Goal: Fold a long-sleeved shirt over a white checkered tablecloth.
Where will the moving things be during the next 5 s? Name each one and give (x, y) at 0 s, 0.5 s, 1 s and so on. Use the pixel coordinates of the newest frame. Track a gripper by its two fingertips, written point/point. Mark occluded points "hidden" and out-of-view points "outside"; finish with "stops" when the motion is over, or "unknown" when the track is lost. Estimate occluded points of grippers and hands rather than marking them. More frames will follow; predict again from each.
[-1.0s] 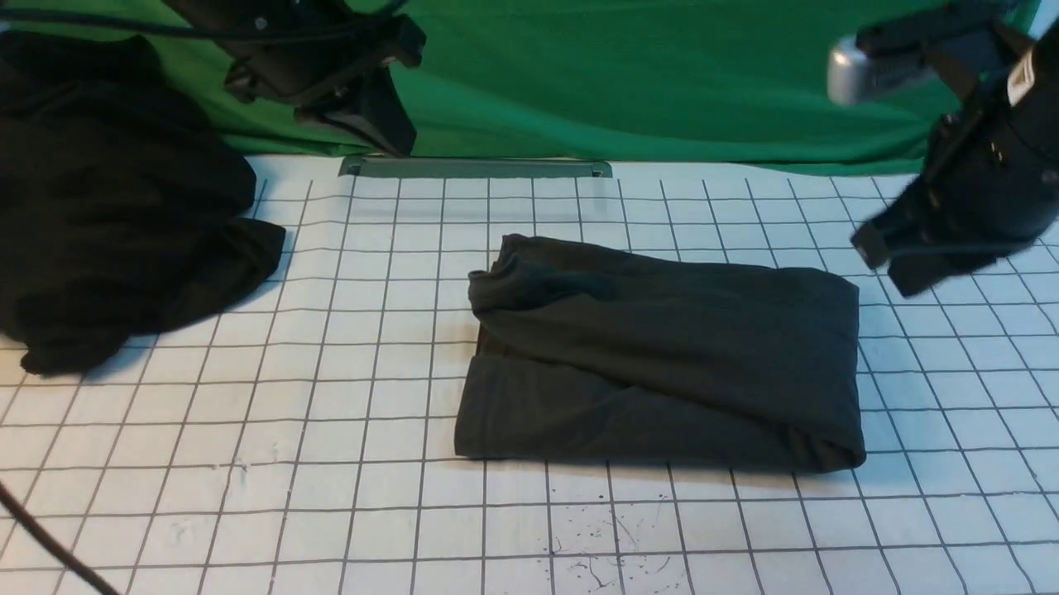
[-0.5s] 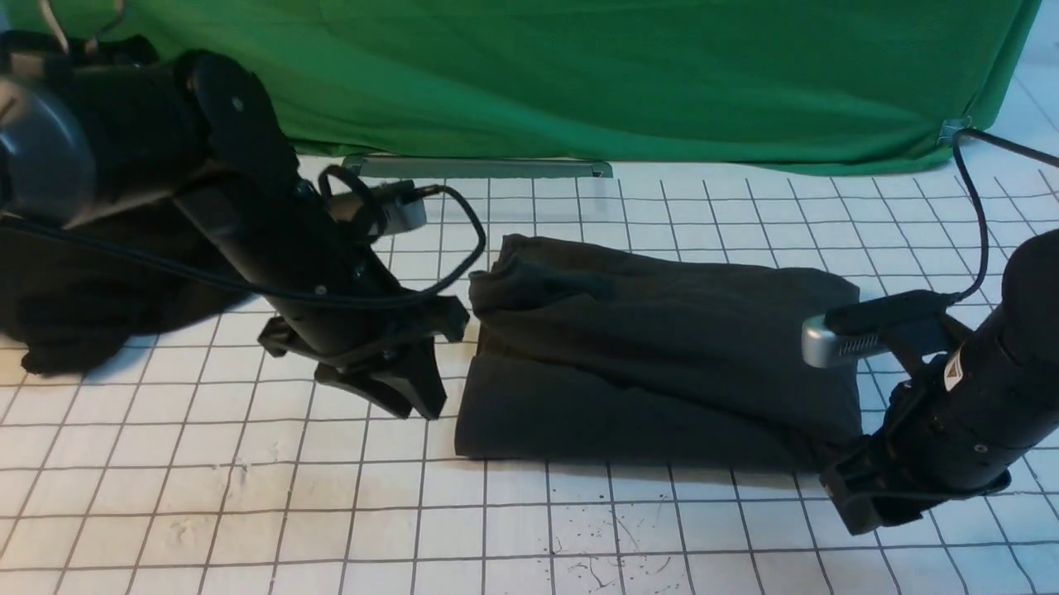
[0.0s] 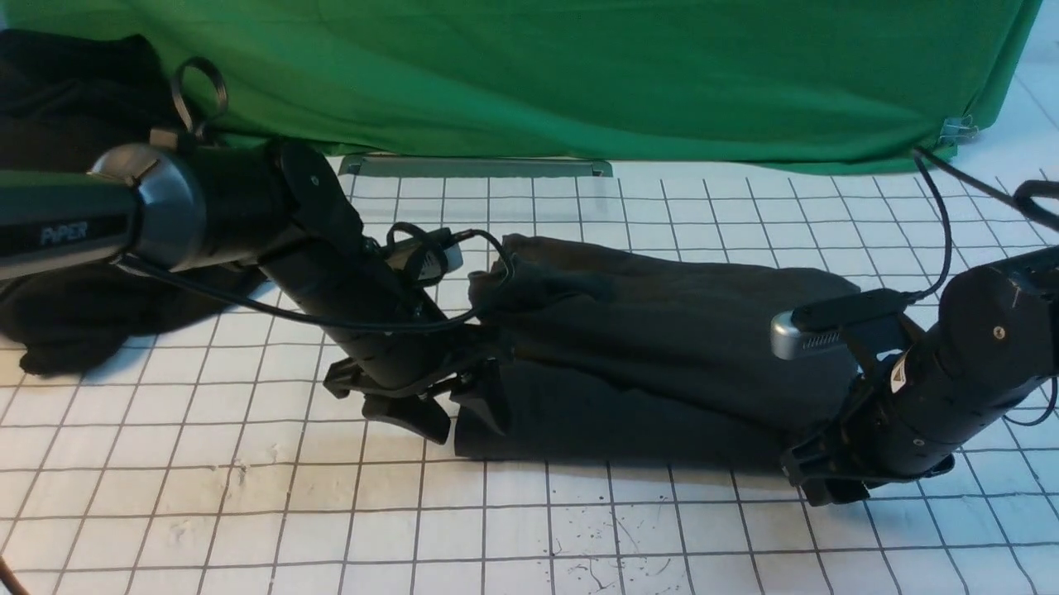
folded dark long-sleeved shirt: (662, 359) (670, 368) (691, 410) (702, 458) stops
robot's left gripper: (452, 436)/(504, 428) (500, 425)/(502, 425) (508, 453)/(508, 453) (517, 528)/(519, 528) (481, 503)/(526, 510) (456, 302)/(517, 317) (462, 285)/(523, 299) (463, 282)/(523, 296) (444, 266)/(503, 284) (473, 274)/(474, 274) (475, 268)/(475, 268)
robot's right gripper: (795, 486)/(846, 479) (793, 456)/(805, 455) (872, 515)/(876, 515) (875, 571)/(883, 570) (867, 568)/(902, 560) (1033, 505)/(1038, 504) outside outside outside outside outside

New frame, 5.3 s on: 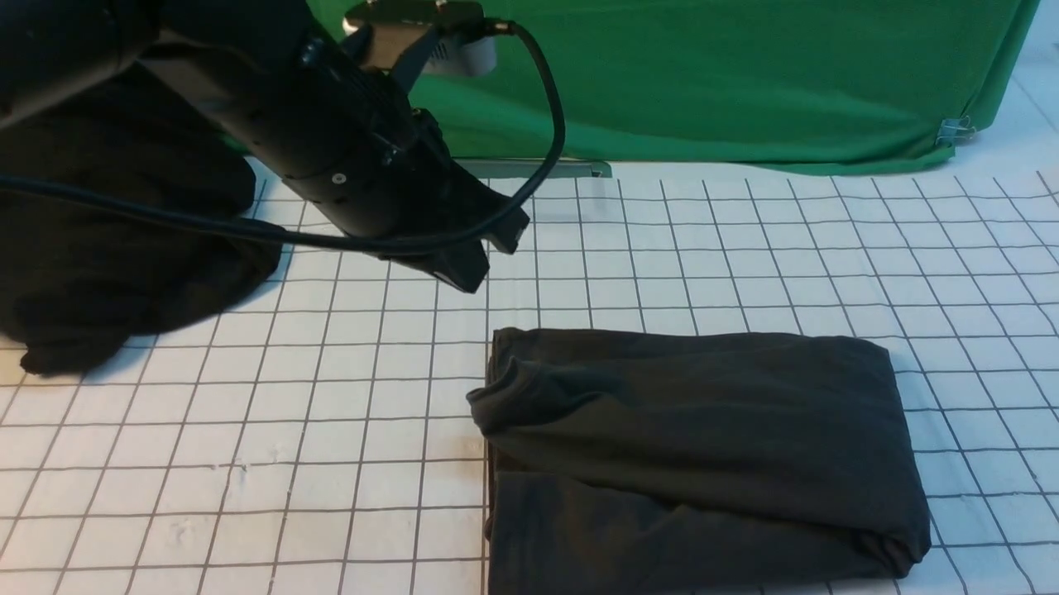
robot's left gripper: (475, 272)/(475, 272) (403, 291)/(403, 291) (169, 130)/(169, 130) outside (87, 407)/(87, 407) (107, 461)/(108, 461) outside outside stops

